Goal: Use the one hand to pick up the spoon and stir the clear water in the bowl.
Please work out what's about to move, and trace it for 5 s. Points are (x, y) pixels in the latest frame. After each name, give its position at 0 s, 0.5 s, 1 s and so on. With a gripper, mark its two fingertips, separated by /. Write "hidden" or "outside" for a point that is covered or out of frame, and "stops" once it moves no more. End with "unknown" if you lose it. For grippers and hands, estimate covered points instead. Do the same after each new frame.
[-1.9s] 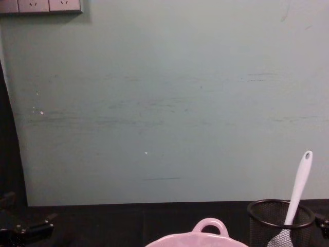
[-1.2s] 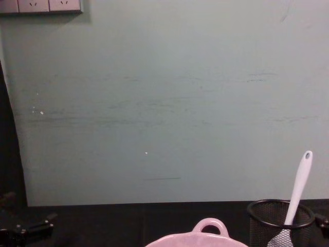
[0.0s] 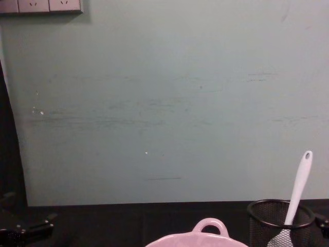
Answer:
white silicone spatula: (291, 212) (291, 212) (291, 212) (291, 212) (291, 212) (291, 212) (291, 210) (290, 196) (286, 165) (282, 134) (282, 129)
robot's right gripper: (320, 219)/outside (320, 219)/outside outside (310, 184)/outside (285, 156)/(304, 177) (280, 153)/(295, 174) (289, 159)/(298, 168) (294, 139)/(297, 141) (279, 86)/(282, 87) (275, 68)/(279, 68) (276, 70)/(279, 70)

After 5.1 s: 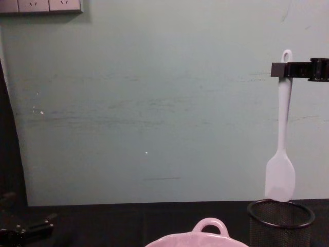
white silicone spatula: (282, 130) (271, 129) (233, 159) (195, 189) (172, 211) (198, 204) (197, 214) (169, 212) (201, 200) (205, 207) (185, 215)
robot's right gripper: (276, 70)/(279, 70) (265, 69)/(268, 69) (186, 91)/(190, 90) (163, 147)/(167, 145) (155, 154)/(159, 152) (193, 144)/(197, 142) (178, 158)/(181, 156) (149, 152)/(153, 150) (192, 141)/(195, 140) (206, 147)/(210, 146) (168, 154)/(171, 153)

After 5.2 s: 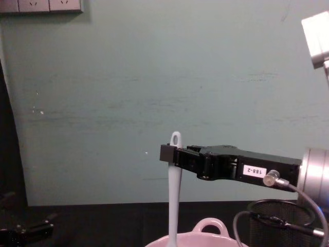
white silicone spatula: (173, 216) (198, 203) (215, 203) (182, 216) (185, 209) (211, 204) (196, 215) (175, 219) (195, 204) (202, 208) (181, 216)
robot's right gripper: (164, 152)/(168, 151) (187, 146)/(190, 145) (202, 146)/(206, 145) (160, 157)/(164, 156) (171, 150)/(175, 149) (208, 141)/(212, 140) (178, 161)/(182, 159) (153, 158)/(157, 156) (187, 144)/(191, 143) (199, 148)/(203, 146) (163, 156)/(167, 154)

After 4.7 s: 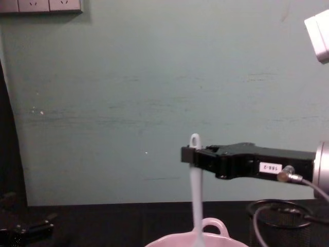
white silicone spatula: (197, 214) (170, 217) (196, 210) (211, 209) (183, 225) (169, 218) (194, 212) (199, 208) (178, 208) (178, 184) (220, 146)
robot's right gripper: (186, 153)/(189, 151) (159, 155)/(163, 154) (188, 150)/(192, 149) (206, 150)/(210, 148) (162, 163)/(166, 160) (155, 155)/(160, 154) (193, 154)/(197, 152) (178, 161)/(182, 158) (143, 166)/(148, 163) (162, 122)/(166, 120) (210, 69)/(213, 68)

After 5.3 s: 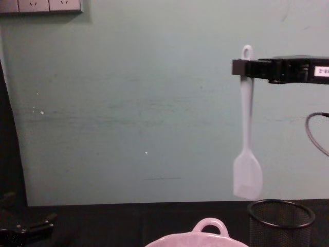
white silicone spatula: (247, 127) (264, 152) (274, 178) (280, 200) (287, 205) (294, 209) stops
robot's right gripper: (238, 67)/(241, 67) (260, 90)/(263, 89) (267, 126)/(271, 126) (274, 144)/(277, 145) (278, 152)/(292, 156) (280, 163)/(304, 170) (298, 173)/(327, 171) outside (328, 212)/outside stops

